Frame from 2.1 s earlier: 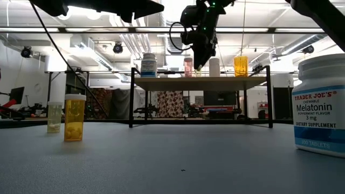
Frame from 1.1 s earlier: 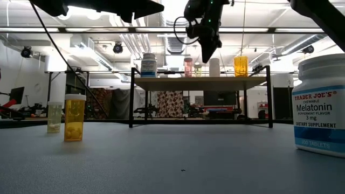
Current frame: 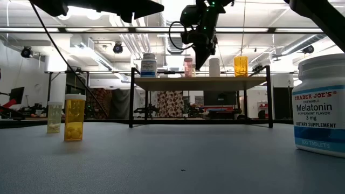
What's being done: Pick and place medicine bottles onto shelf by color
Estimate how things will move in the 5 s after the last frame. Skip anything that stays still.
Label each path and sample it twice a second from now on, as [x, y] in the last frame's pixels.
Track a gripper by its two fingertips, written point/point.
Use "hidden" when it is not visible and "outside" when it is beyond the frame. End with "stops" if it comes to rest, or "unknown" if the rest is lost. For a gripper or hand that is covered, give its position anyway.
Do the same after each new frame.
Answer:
robot's right gripper: [198, 69]/[198, 69] [198, 75]/[198, 75] [196, 75]/[196, 75] [194, 75]/[194, 75] [197, 76]/[197, 76] [189, 73]/[189, 73] [190, 73]/[190, 73] [189, 72]/[189, 72] [198, 44]/[198, 44] [213, 21]/[213, 21] [235, 9]/[235, 9]

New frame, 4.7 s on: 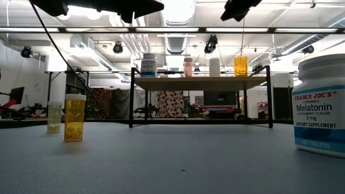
white melatonin bottle: [325, 105] [325, 105] [325, 105] [325, 105] [300, 114] [275, 122] [260, 128] [259, 128] [259, 128] [257, 113] [252, 74]
robot's left gripper: [162, 7]/[162, 7] [163, 7]/[163, 7] [163, 6]/[163, 6] [172, 7]/[172, 7] [204, 9]/[204, 9] outside [190, 24]/[190, 24] [171, 17]/[171, 17] [152, 17]/[152, 17] [150, 21]/[150, 21] [149, 20]/[149, 20]
robot's right gripper: [222, 17]/[222, 17] [244, 12]/[244, 12] outside outside outside [269, 75]/[269, 75] [267, 44]/[265, 48] [247, 43]/[252, 65] [246, 77]/[263, 86] [253, 127]/[278, 123] [264, 126]/[274, 122]

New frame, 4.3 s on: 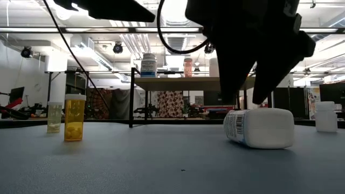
white melatonin bottle: [259, 128] [254, 90] [249, 51] [244, 13] hidden hidden [227, 2] [228, 1] [228, 2] [217, 8] [192, 22]
robot's left gripper: [151, 17]/[151, 17] [150, 21]/[150, 21] [149, 13]/[149, 13] outside outside outside outside outside outside outside outside
robot's right gripper: [240, 104]/[265, 106] [260, 140]/[281, 132] [279, 69]/[268, 77] outside outside outside outside outside outside outside outside

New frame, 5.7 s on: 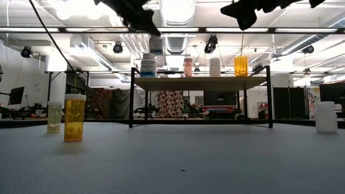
white melatonin bottle: [156, 41] [153, 60] [153, 65] stops
robot's left gripper: [156, 34]/[159, 35] [153, 50]/[157, 51] [153, 55]/[156, 55] [153, 59]/[156, 59] [154, 60]/[157, 60] [153, 60]/[157, 59] [153, 52]/[158, 51] [145, 50]/[147, 51] [142, 60]/[142, 60] [145, 63]/[145, 63] [144, 57]/[144, 57]
robot's right gripper: outside/[222, 6] [224, 10]/[217, 22] [224, 11]/[217, 23] [224, 10]/[217, 24] [224, 10]/[217, 24] [224, 11]/[217, 24] [225, 11]/[217, 24] [225, 13]/[218, 26] stops

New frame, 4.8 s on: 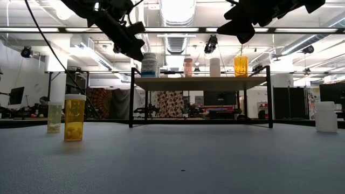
robot's left gripper: [145, 63]/[145, 63] [141, 53]/[141, 53] [144, 59]/[144, 59] [143, 51]/[143, 51] [148, 40]/[148, 40] [144, 46]/[144, 46] [139, 55]/[139, 55] stops
robot's right gripper: [226, 14]/[219, 27] [226, 15]/[219, 28] [227, 15]/[219, 28] [227, 16]/[220, 29] [197, 10]/[196, 14] [173, 42]/[173, 42] [167, 60]/[167, 60] [163, 62]/[163, 62] stops

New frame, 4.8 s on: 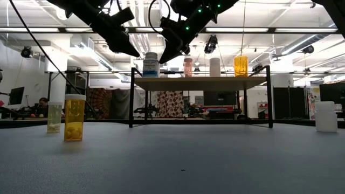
amber pill bottle with white cap: [74, 117] [74, 117] [74, 117] [74, 117] [74, 117] [74, 117] [74, 117] [74, 117] [77, 113] [82, 103] [86, 96]
robot's left gripper: [139, 56]/[139, 56] [139, 56]/[139, 56] [140, 46]/[140, 46] [142, 33]/[142, 33] [141, 28]/[141, 28] stops
robot's right gripper: [161, 62]/[161, 62] [165, 53]/[165, 53] [172, 36]/[172, 36] [158, 37]/[158, 37] [137, 35]/[137, 36] [111, 52]/[114, 60] [81, 85]/[89, 90] [78, 97]/[87, 99] [80, 98]/[86, 99] [81, 98]/[85, 99] [114, 50]/[115, 54]

